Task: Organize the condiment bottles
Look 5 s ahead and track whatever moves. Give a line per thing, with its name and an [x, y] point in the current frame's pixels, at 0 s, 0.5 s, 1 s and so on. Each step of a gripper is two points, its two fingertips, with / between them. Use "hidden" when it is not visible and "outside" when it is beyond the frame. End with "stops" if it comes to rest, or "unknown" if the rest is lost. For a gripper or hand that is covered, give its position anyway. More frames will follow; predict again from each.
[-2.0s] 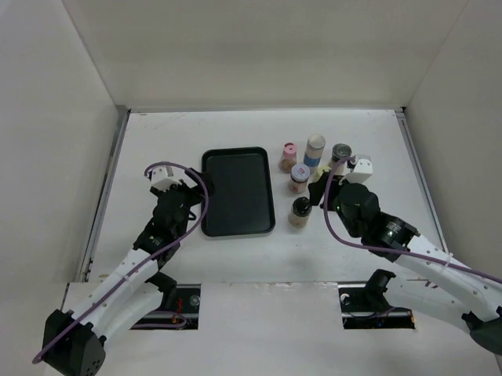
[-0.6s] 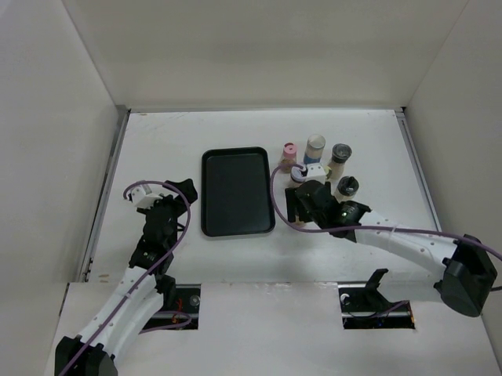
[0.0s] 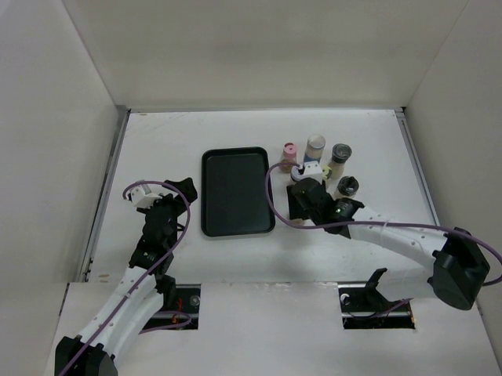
black-capped bottle of brown spice: [300, 212] [263, 178] [220, 165] [217, 162] stops
black-capped bottle of pale spice: [345, 190] hidden hidden hidden [345, 190] hidden hidden [299, 193] [253, 172] [238, 162] [238, 161]
robot's left gripper: [169, 193]/[189, 178] [164, 197]/[183, 180] [159, 206]/[175, 185] [161, 204]/[176, 184] [164, 202]/[179, 183] stops
robot's right gripper: [291, 206]/[309, 203] [254, 167]/[273, 163] [212, 162]/[228, 156] [217, 161]/[236, 154] [327, 168]/[350, 172] [337, 182]/[361, 190] [335, 182]/[355, 188] [324, 192]/[343, 196] [248, 164]/[267, 162] [230, 158]/[248, 154] [244, 151]/[260, 149]

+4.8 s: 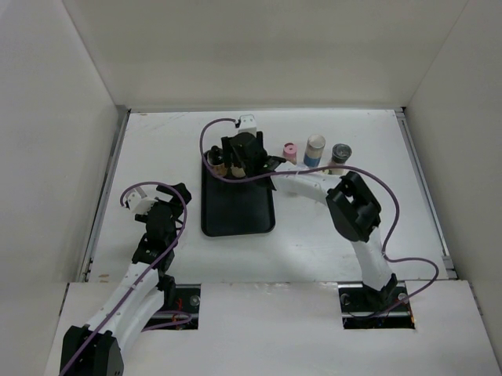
short white-lidded jar: [299, 178] [299, 178] [299, 178] [298, 177] [281, 170] [258, 160] stops
pink-capped bottle: [288, 157] [288, 157] [288, 157] [288, 157] [288, 157] [288, 157] [288, 157] [288, 157] [288, 157] [286, 156] [266, 167]
robot's right gripper: [229, 153]/[250, 149] [288, 146]/[305, 147] [290, 168]/[312, 167] [292, 171]/[310, 171] [274, 163]/[292, 161] [251, 154]/[268, 152] [247, 153]/[264, 149] [259, 145]/[272, 143] [279, 143]/[298, 143] [281, 150]/[294, 150] [265, 155]/[279, 153]

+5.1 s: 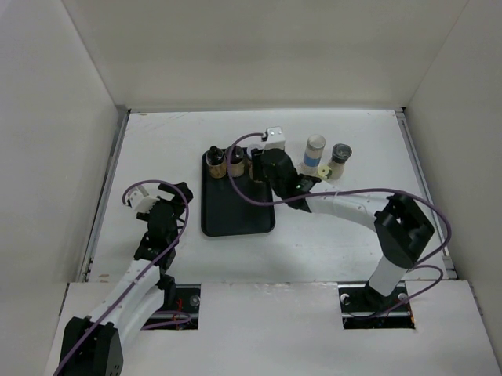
pink-capped bottle: [260, 170] hidden hidden hidden [219, 183] stops
yellow-capped bottle: [321, 180] [321, 180] [320, 180] [320, 179] [319, 178] [290, 169] [251, 178] [240, 182] stops
robot's right gripper: [254, 162]/[268, 160] [213, 176]/[226, 171] [214, 183]/[233, 176] [312, 154]/[328, 158] [316, 169]/[333, 172] [298, 162]/[313, 163] [237, 169]/[251, 166] [230, 174]/[247, 170] [266, 152]/[272, 151] [310, 139]/[333, 142] [305, 141]/[326, 142]

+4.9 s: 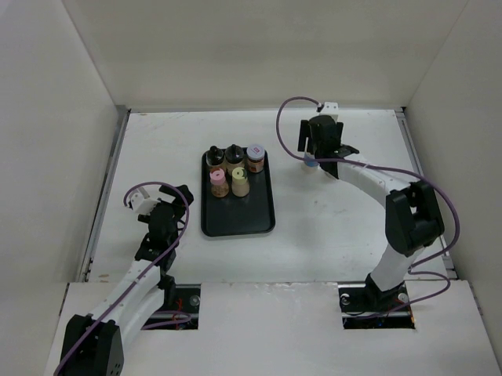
tall blue-labelled shaker: [314, 154] [311, 155] [265, 167] [263, 169] [260, 171] stops
grey-topped grinder: [338, 161] [338, 161] [338, 161] [338, 161] [338, 161] [338, 161] [337, 161] [329, 162] [279, 195] [245, 206] [238, 206]
robot's right gripper: [305, 140]/[327, 142] [305, 144]/[322, 145] [259, 157]/[277, 153] [248, 165]/[265, 160] [273, 149]/[282, 148] [335, 147]/[360, 154] [332, 147]/[354, 153] [328, 151]/[345, 155] [270, 182]/[289, 179] [229, 202]/[246, 194] [227, 193]/[253, 183]

